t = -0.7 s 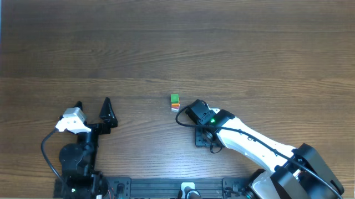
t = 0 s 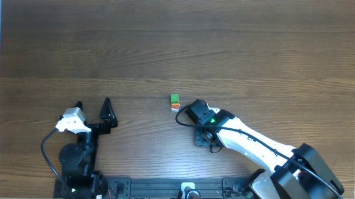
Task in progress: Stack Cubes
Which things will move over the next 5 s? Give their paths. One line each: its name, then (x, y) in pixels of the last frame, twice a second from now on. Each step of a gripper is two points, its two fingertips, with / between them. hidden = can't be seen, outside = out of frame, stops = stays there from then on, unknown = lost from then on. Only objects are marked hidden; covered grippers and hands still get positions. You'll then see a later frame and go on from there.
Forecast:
robot's right gripper: (205, 139)/(209, 139) (207, 141)/(211, 141) (188, 104)/(193, 104) (175, 96)/(179, 96) (173, 96)/(177, 96) (172, 95)/(176, 95) (171, 96)/(175, 95) (172, 96)/(176, 96) (167, 99)/(183, 99) (159, 97)/(186, 96) (177, 66)/(208, 62)

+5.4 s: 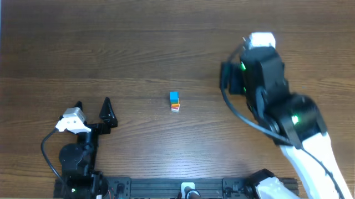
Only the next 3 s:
robot's right gripper: (227, 65)/(262, 66) (241, 94)/(272, 95) (243, 103)/(273, 102) (240, 104)/(268, 102) (241, 102)/(271, 101) stops

